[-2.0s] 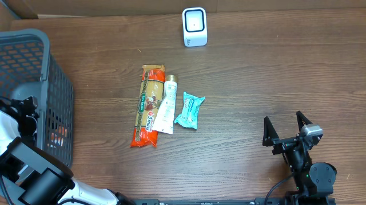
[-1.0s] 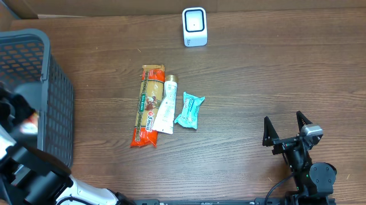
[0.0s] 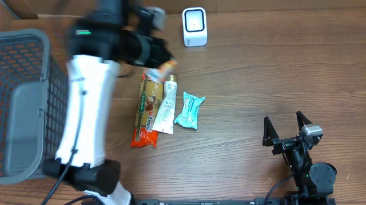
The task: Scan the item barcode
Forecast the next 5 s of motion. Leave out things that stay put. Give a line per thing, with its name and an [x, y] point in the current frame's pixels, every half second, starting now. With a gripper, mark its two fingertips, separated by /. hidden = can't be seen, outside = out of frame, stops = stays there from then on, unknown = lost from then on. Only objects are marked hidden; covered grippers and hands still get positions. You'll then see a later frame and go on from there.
small orange packet: [162, 71] [199, 98] [212, 117] stops
robot's left gripper: [161, 54]/[161, 54] [214, 93]/[214, 93] [219, 106]/[220, 106] [212, 108]/[224, 111] [194, 87]/[222, 91] [103, 60]/[140, 58] [91, 65]/[129, 65] stops
robot's right gripper: [267, 118]/[297, 112] [267, 118]/[297, 112] [267, 118]/[297, 112] [267, 118]/[297, 113] [267, 118]/[297, 112] [267, 118]/[297, 112] [267, 118]/[297, 112] [267, 118]/[297, 112] [267, 118]/[297, 112] [267, 118]/[297, 112] [255, 124]/[281, 110]

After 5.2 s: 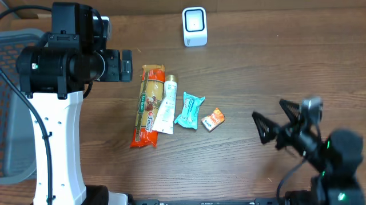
small orange packet: [213, 119] [213, 119] [213, 119] [213, 119] [213, 119] [213, 118] [217, 112] [225, 101] [227, 99] [227, 99] [223, 101]
robot's right gripper: [254, 115]/[280, 101] [247, 81]/[271, 82] [220, 92]/[241, 90] [210, 113]/[223, 100] [211, 114]/[221, 100] [215, 118]/[218, 113] [227, 101]/[227, 101] [228, 88]/[237, 93] [232, 89]/[246, 88] [233, 98]/[238, 98] [229, 102]/[230, 102]

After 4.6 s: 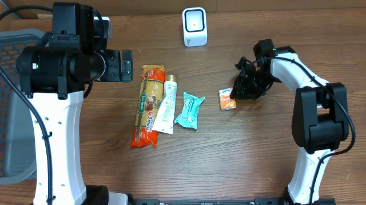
small orange packet: [227, 99] [221, 100] [217, 90] [224, 71] [225, 71] [223, 59] [221, 22] hidden hidden hidden hidden
robot's right gripper: [232, 98]/[238, 98] [229, 102]/[229, 102] [221, 90]/[221, 90] [232, 73]/[232, 73] [231, 74]/[231, 74] [230, 61]/[230, 61] [225, 17]/[225, 17] [202, 13]/[202, 13] [205, 17]/[205, 17] [204, 20]/[204, 20] [201, 32]/[201, 32]

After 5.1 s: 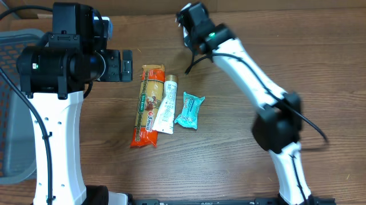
small orange packet: hidden [269, 55] [277, 67] [288, 81] [297, 93] stops
teal wipes packet: [190, 110] [190, 110] [190, 110] [190, 110] [190, 110] [190, 110] [190, 110] [190, 110] [190, 110] [194, 106] [198, 102]
robot's right gripper: [201, 33]/[201, 33] [270, 46]/[270, 46] [285, 88]/[285, 88] [300, 88]/[304, 93] [296, 91]/[302, 97] [258, 86]/[266, 89] [215, 87]/[223, 88] [193, 101]/[200, 102] [171, 113]/[178, 112] [184, 124]/[191, 123] [212, 102]/[220, 103]

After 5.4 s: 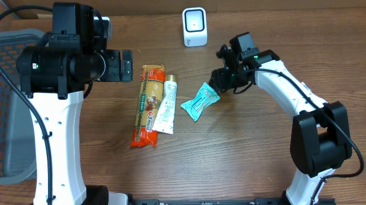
teal wipes packet: [200, 102] [200, 102] [193, 107] [196, 104] [203, 106] [209, 109] [213, 112] [213, 112] [213, 112] [213, 109] [213, 101]
robot's right gripper: [211, 85]/[224, 83] [211, 88]/[222, 85] [202, 100]/[205, 100] [204, 99]/[204, 99] [227, 94]/[227, 94] [239, 100]/[239, 100] [196, 113]/[208, 110] [197, 116]/[209, 114] [229, 98]/[243, 101] [223, 111]/[234, 115] [221, 111]/[223, 113]

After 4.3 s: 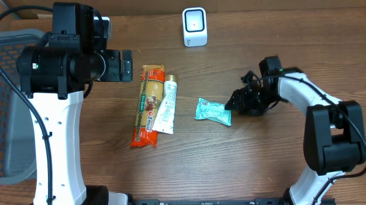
teal wipes packet: [213, 112] [213, 104] [213, 96] [213, 89] [223, 89] [225, 70] [215, 23] [209, 10] [203, 14] stops
robot's right gripper: [227, 109]/[239, 113] [218, 110]/[227, 113] [221, 111]/[221, 112] [224, 89]/[225, 89] [232, 92]/[232, 92] [244, 74]/[244, 74] [219, 14]/[219, 14] [211, 12]/[211, 12] [203, 17]/[203, 17] stops

